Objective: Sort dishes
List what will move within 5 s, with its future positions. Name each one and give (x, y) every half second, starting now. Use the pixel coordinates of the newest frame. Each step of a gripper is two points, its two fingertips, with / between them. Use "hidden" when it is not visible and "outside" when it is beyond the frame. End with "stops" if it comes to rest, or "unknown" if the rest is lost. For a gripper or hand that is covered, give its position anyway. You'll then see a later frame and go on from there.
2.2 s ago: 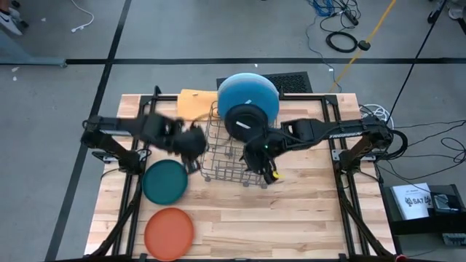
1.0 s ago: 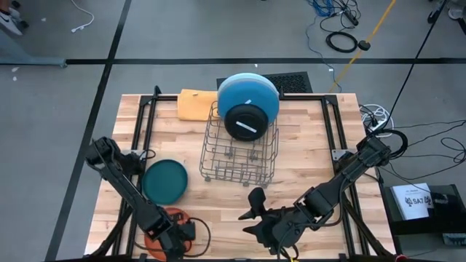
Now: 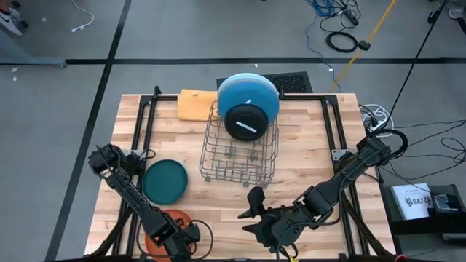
orange plate: (169, 236) (169, 236) (169, 236) (170, 236) (170, 236) (170, 236) (170, 236) (171, 237) (176, 235) (190, 232) (213, 231)
robot's left gripper: (188, 248)/(189, 256) (186, 244)/(188, 252) (189, 224)/(188, 232) (190, 216)/(186, 223) (189, 213)/(185, 219) (189, 214)/(185, 220) (190, 214)/(186, 220) (188, 216)/(185, 220) (187, 214)/(187, 214) (202, 210)/(202, 210) (220, 206)/(220, 206)

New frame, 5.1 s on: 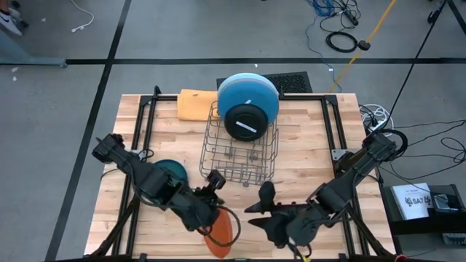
orange plate: (218, 231) (243, 204) (239, 184) (232, 159) (232, 154) (232, 150) (232, 145) (234, 136) (244, 129) (247, 132) (248, 134)
robot's left gripper: (223, 203)/(223, 203) (248, 172)/(248, 172) (247, 152)/(247, 152) (237, 134)/(237, 134) (231, 129)/(231, 129) (230, 132)/(230, 132) (240, 114)/(238, 119) (209, 70)/(208, 83) (195, 93)/(193, 105) (202, 104)/(199, 115) (205, 108)/(203, 119)
robot's right gripper: (247, 221)/(244, 211) (254, 214)/(252, 203) (255, 207)/(253, 197) (250, 189)/(250, 181) (247, 169)/(244, 157) (247, 160)/(244, 154) (249, 162)/(248, 161) (244, 150)/(243, 149) (257, 131)/(257, 131) (255, 133)/(255, 133) (252, 135)/(252, 135)

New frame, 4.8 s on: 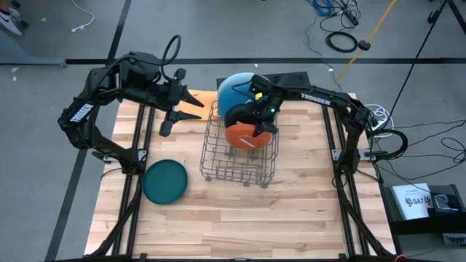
robot's left gripper: (204, 107)/(201, 118) (206, 111)/(203, 122) (207, 117)/(203, 128) (207, 119)/(203, 130) (207, 119)/(203, 130) (207, 119)/(203, 130) (207, 119)/(203, 130) (207, 119)/(203, 130) (203, 124)/(200, 134) (200, 147)/(199, 157) (191, 183)/(192, 192)
robot's right gripper: (253, 135)/(253, 134) (253, 133)/(253, 132) (253, 131)/(253, 131) (253, 134)/(253, 133) (250, 134)/(250, 134) (251, 134)/(250, 129) (252, 125)/(251, 116) (251, 119)/(251, 108) (250, 117)/(250, 106) (244, 122)/(245, 109) (266, 152)/(266, 138)

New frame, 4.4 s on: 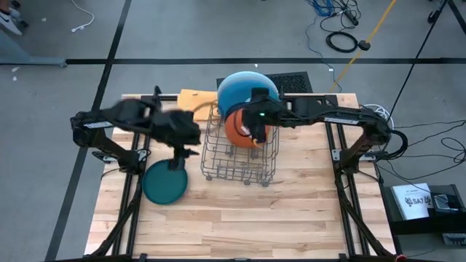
dark green plate: (165, 182) (165, 182) (165, 182) (165, 182) (166, 182) (184, 188) (206, 204) (234, 212) (247, 202) (251, 197) (254, 197)
robot's left gripper: (201, 143)/(199, 152) (191, 181)/(192, 189) (178, 188)/(182, 195) (177, 189)/(184, 199) (175, 189)/(180, 197) (191, 203)/(191, 204) (205, 225)/(205, 225) (218, 238)/(218, 238) (226, 220)/(226, 220) (231, 215)/(230, 215) (235, 215)/(233, 218)
robot's right gripper: (243, 120)/(244, 108) (265, 148)/(265, 134) (269, 171)/(269, 156) (270, 176)/(270, 161) (270, 176)/(270, 161) (270, 176)/(270, 161) (271, 180)/(270, 165) (271, 188)/(268, 173) (278, 211)/(271, 196) (270, 212)/(265, 203) (270, 208)/(269, 206)

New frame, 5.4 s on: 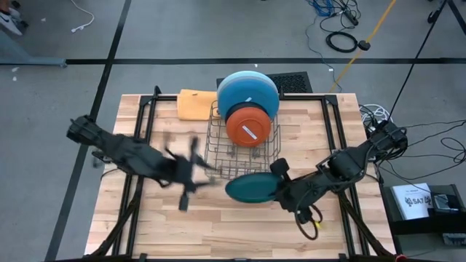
dark green plate: (255, 188) (253, 146) (250, 132) (248, 137) (248, 139) (247, 139) stops
robot's left gripper: (227, 180)/(225, 189) (214, 154)/(214, 163) (208, 134)/(211, 143) (196, 125)/(199, 134) (197, 122)/(200, 130) (198, 122)/(201, 131) (199, 124)/(202, 133) (199, 125)/(202, 133) (202, 131)/(203, 140) (210, 137)/(210, 142) (213, 137)/(213, 137)
robot's right gripper: (270, 198)/(269, 197) (266, 146)/(265, 144) (259, 133)/(258, 132) (252, 140)/(252, 140) (252, 139)/(252, 138) (251, 140)/(250, 136) (253, 137)/(251, 131) (253, 129)/(251, 121) (245, 133)/(242, 124) (265, 128)/(263, 116) (267, 150)/(267, 150)

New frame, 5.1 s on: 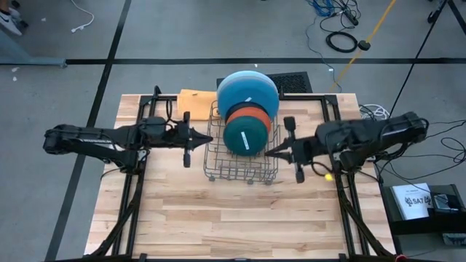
robot's left gripper: (213, 139)/(213, 139) (198, 144)/(198, 144) (193, 146)/(193, 146) (193, 149)/(193, 149) stops
robot's right gripper: (265, 154)/(265, 154) (289, 159)/(289, 159) (308, 149)/(308, 149) (302, 158)/(302, 158) (298, 163)/(298, 163) (297, 158)/(297, 157) stops

